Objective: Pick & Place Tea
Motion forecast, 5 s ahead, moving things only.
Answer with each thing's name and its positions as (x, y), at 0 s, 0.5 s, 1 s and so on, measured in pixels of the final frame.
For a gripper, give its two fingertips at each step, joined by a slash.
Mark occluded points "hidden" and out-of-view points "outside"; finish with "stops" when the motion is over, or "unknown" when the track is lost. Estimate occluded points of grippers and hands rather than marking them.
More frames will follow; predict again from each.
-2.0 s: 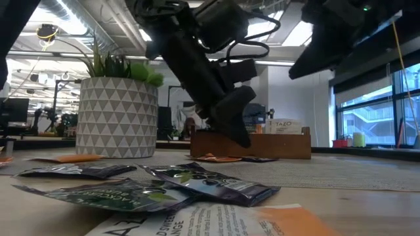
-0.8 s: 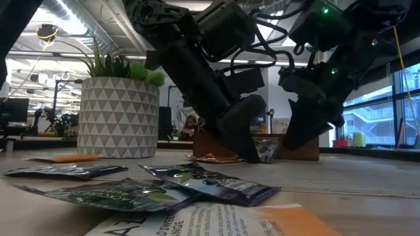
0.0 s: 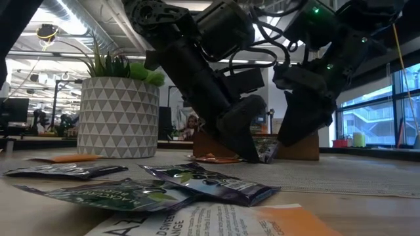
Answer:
purple blackcurrant tea packet: (262, 150) (263, 149) (262, 149) (258, 136) (239, 94) (217, 99) (217, 123) (220, 121) (218, 123) (218, 125) (219, 130)
robot's left gripper: (246, 175)/(249, 177) (247, 175)/(249, 176) (247, 174)/(249, 176) (245, 159)/(247, 161) (235, 14)/(236, 11) (198, 3)/(198, 0) (197, 7)/(197, 4) stops
robot's right gripper: (278, 141)/(284, 145) (264, 132)/(273, 139) (268, 137)/(273, 141) (270, 137)/(271, 137) (253, 78)/(253, 78) (224, 89)/(224, 89) (228, 112)/(228, 112) (227, 111)/(227, 111) (224, 114)/(224, 114) (224, 116)/(224, 115) (227, 124)/(227, 124)

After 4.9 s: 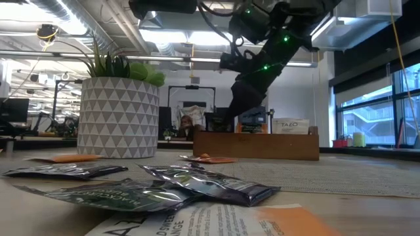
purple blackcurrant tea packet: (219, 128) (218, 140) (218, 138) (218, 139) (217, 140) (219, 137) (220, 136) (221, 139) stops
robot's left gripper: (196, 8)/(197, 5) (195, 11)/(195, 8) (195, 11)/(195, 8) (195, 11)/(195, 8) (195, 11)/(195, 8) (195, 11)/(195, 9) (195, 11)/(195, 9) (195, 11)/(195, 9) (195, 10)/(195, 7) (226, 89)/(227, 88) (216, 146)/(218, 147)
robot's right gripper: (227, 119)/(227, 119) (227, 135)/(228, 135) (226, 128)/(228, 126) (220, 111)/(223, 107) (219, 119)/(220, 114) (222, 129)/(224, 124) (228, 127)/(230, 122) (225, 129)/(228, 125) (236, 95)/(238, 94) (246, 95)/(246, 97) (247, 103)/(247, 105)

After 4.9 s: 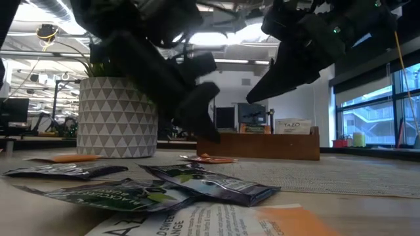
orange peach tea packet: (209, 159) (204, 159) (201, 159) (202, 159) (202, 159) (208, 154) (215, 150) (224, 144) (245, 131) (251, 119) (252, 107)
purple blackcurrant tea packet: (211, 184) (211, 184) (211, 184) (211, 184) (211, 184) (215, 185) (218, 187) stops
wooden tea box: (258, 145) (254, 145) (252, 145) (252, 145) (252, 145) (257, 145) (261, 146) (265, 146) stops
robot's left gripper: (217, 140)/(219, 141) (205, 159)/(207, 160) (209, 159)/(211, 160) (209, 159)/(211, 160) (209, 159)/(211, 160) (210, 157)/(212, 158) (227, 106)/(229, 104) (227, 111)/(231, 107) (226, 116)/(236, 105) (233, 107)/(242, 90) (241, 92)/(244, 84)
robot's right gripper: (248, 98)/(247, 101) (244, 132)/(243, 131) (242, 153)/(238, 146) (215, 157)/(211, 147) (215, 166)/(212, 161) (215, 164)/(214, 163) (220, 156)/(220, 156) (231, 146)/(231, 146) (254, 129)/(254, 129) (265, 102)/(265, 102) (265, 100)/(264, 97)

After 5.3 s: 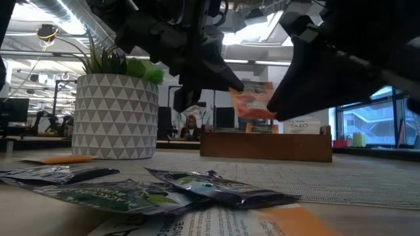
orange peach tea packet: (253, 100) (261, 93) (270, 71) (279, 59) (286, 49) (289, 50) (295, 58) (290, 64) (270, 93) (262, 113) (262, 129)
robot's left gripper: (242, 89)/(243, 89) (252, 70)/(252, 70) (254, 58)/(254, 58) (264, 40)/(264, 39) (267, 36)/(267, 36) (268, 34)/(269, 33) (255, 22)/(260, 10) outside outside stops
robot's right gripper: (275, 118)/(270, 111) (330, 74)/(318, 72) outside/(299, 9) (289, 8)/(281, 23) (290, 12)/(284, 26) (289, 21)/(289, 22) (296, 38)/(296, 39) (292, 46)/(292, 46) (275, 85)/(275, 85) (268, 104)/(268, 104) (267, 124)/(267, 124)

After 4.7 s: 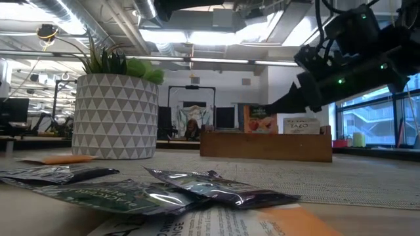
orange peach tea packet: (261, 121) (262, 134) stops
purple blackcurrant tea packet: (220, 189) (220, 189) (220, 189) (220, 189) (220, 189) (217, 189) (217, 189) (216, 188) (218, 186) (240, 153) (266, 113)
purple blackcurrant tea packet: (118, 197) (118, 197) (118, 197) (118, 197) (118, 197) (116, 194) (114, 191) (112, 190) (116, 196) (118, 201) (119, 205)
robot's left gripper: outside outside outside (210, 13)/outside (198, 98)/(205, 69) (194, 98)/(208, 65) (171, 148)/(192, 121) (186, 186)/(211, 155) (185, 185)/(191, 178) (210, 141)/(211, 141) (266, 48)/(266, 48)
robot's right gripper: (266, 110)/(266, 110) (267, 126)/(267, 126) (265, 110)/(267, 110) (282, 63)/(272, 69) (311, 79)/(284, 84) (293, 203)/(257, 184) (301, 229)/(263, 205) outside/(275, 217) outside/(275, 217) (338, 70)/(298, 79) (268, 10)/(258, 26)

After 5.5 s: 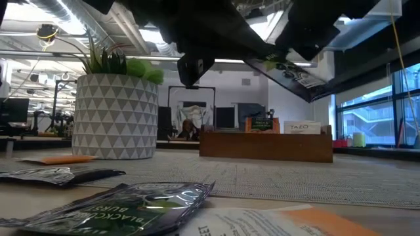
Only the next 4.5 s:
purple blackcurrant tea packet: (292, 73) (294, 66) (300, 58) (293, 52) (260, 28) (234, 101) (226, 114) (228, 133) (229, 139) (229, 140)
robot's left gripper: (268, 55)/(268, 54) (267, 49)/(267, 48) (273, 40)/(273, 40) (266, 46)/(267, 43) outside outside outside outside outside outside
robot's right gripper: (293, 23)/(281, 45) (278, 11)/(266, 29) (290, 22)/(280, 37) (283, 32)/(283, 33) (263, 33)/(263, 33) (238, 91)/(238, 91) (228, 100)/(229, 100) (231, 121)/(232, 121) (233, 128)/(234, 127) (225, 91)/(230, 91)

